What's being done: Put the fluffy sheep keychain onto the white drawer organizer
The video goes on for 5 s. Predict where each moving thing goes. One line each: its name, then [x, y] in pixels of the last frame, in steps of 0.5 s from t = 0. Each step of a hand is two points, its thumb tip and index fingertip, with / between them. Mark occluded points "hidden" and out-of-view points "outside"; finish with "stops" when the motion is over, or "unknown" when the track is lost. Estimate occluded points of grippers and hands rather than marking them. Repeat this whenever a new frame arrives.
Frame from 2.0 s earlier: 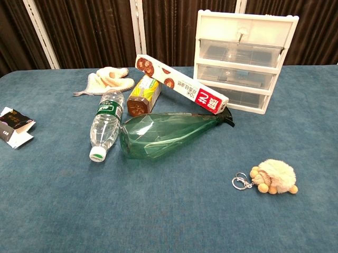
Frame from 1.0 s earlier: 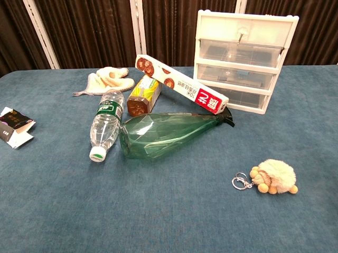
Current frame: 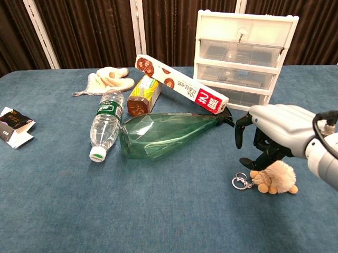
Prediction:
five-fingered robot hand: [240, 160]/[239, 148] [249, 179]/[248, 167] [234, 182]/[239, 171] [234, 184]/[234, 171] [233, 184]/[232, 171] [234, 180]/[234, 168] [237, 181]/[239, 172] [239, 180]/[245, 177] [239, 181]/[245, 178] [239, 180]/[244, 177] [239, 157]/[243, 153]

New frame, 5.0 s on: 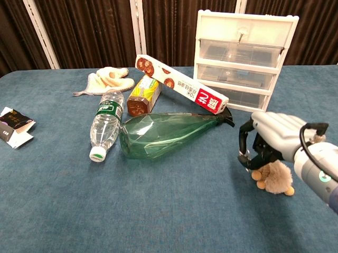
fluffy sheep keychain: [272, 176] [255, 124] [244, 105] [232, 89] [228, 82] [231, 77] [228, 71] [233, 71] [229, 73] [232, 77] [231, 78]
five-fingered robot hand: [239, 157]/[243, 153] [248, 101]/[253, 97] [247, 76]/[252, 72] [234, 59]/[239, 56] [224, 53]/[230, 50] [223, 49]/[228, 45] [229, 47]/[233, 43] [233, 47]/[238, 44] [230, 49]/[235, 45] [232, 53]/[236, 47] [230, 46]/[234, 35]

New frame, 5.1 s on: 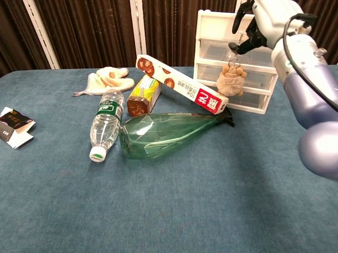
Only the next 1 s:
five-fingered robot hand: [230, 45]/[234, 33] [286, 63]/[287, 44] outside

